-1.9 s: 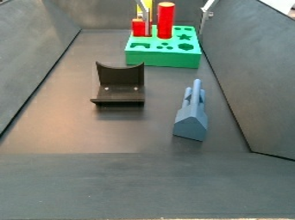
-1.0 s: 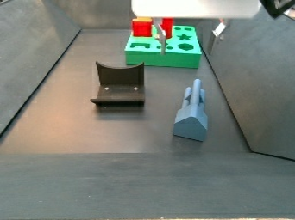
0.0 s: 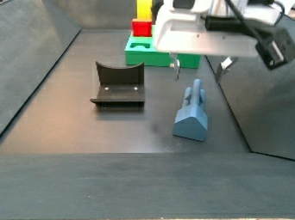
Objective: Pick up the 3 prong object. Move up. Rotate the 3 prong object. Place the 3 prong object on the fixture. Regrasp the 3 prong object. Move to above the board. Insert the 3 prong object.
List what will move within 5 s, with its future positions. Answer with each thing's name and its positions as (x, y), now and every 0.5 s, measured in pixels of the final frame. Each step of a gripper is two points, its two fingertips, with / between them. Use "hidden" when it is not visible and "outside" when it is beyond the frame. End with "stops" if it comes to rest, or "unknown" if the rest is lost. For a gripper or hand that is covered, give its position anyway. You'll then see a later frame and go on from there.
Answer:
blue three-prong object: (192, 112) (192, 112) (192, 112) (194, 112) (203, 114) (204, 117) (207, 115) (201, 99) (193, 86) (183, 82) (174, 77)
gripper: (178, 79)/(213, 81) (179, 92)/(213, 94) (181, 101)/(213, 104) (181, 101)/(214, 105) (192, 103)/(206, 104) (190, 106)/(205, 107) (192, 104)/(208, 105) (195, 91)/(211, 93) (180, 73)/(197, 75) (180, 70)/(198, 74) (182, 69)/(197, 76)

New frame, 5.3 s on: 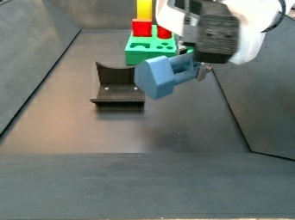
blue three-prong object: (168, 74) (166, 68) (167, 62) (169, 57) (173, 55) (178, 54) (183, 52) (185, 62) (186, 71) (185, 77) (184, 82)
gripper: (183, 68)/(196, 76) (185, 68)/(193, 77) (188, 68)/(190, 77) (190, 68)/(187, 77) (193, 69)/(185, 76) (195, 70)/(182, 75) (197, 72)/(181, 73) (197, 74)/(181, 74) (194, 90)/(179, 90) (192, 101)/(177, 101) (190, 104)/(176, 104)

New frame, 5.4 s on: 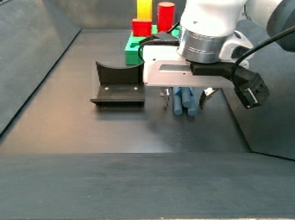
gripper: (196, 104)/(170, 104) (201, 95)/(167, 94) (204, 82)/(168, 81) (204, 75)/(171, 80) (199, 74)/(175, 86) (194, 72)/(180, 89) (188, 70)/(186, 91) (182, 70)/(193, 92) (177, 70)/(199, 91) (173, 72)/(203, 89) (170, 75)/(206, 86)

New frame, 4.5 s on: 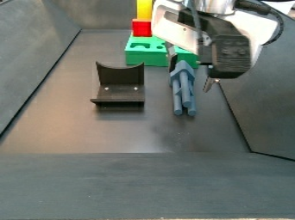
gripper: (173, 72)/(203, 89) (170, 75)/(206, 86) (169, 78)/(206, 82) (170, 83)/(205, 85) (168, 94)/(202, 96) (168, 102)/(200, 104) stops

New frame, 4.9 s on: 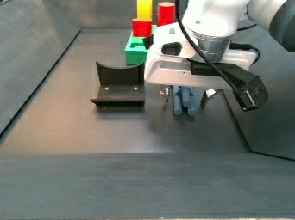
blue three-prong object: (183, 87) (183, 87) (183, 87) (184, 85) (185, 76) (186, 65) (189, 50) (192, 31) (192, 13) (171, 3) (162, 4)
gripper: (167, 103)/(199, 105) (167, 103)/(199, 105) (167, 103)/(199, 105) (176, 104)/(191, 104) (177, 93)/(193, 94) (179, 82)/(195, 83) (180, 68)/(198, 70) (184, 51)/(202, 53) (181, 32)/(200, 34) (160, 19)/(177, 21) (152, 16)/(168, 18)

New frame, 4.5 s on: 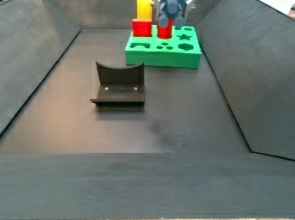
blue three-prong object: (171, 3) (162, 4) (154, 4) (140, 7) (121, 11) (120, 37) (120, 59) (120, 65) stops
gripper: (160, 19)/(177, 21) (152, 16)/(168, 18) (146, 17)/(162, 19) (130, 24)/(148, 25) (111, 29)/(130, 28) (111, 56)/(128, 55) (112, 83)/(127, 83) (111, 88)/(126, 88) (100, 81)/(134, 81) (95, 59)/(132, 59) (92, 32)/(130, 31)

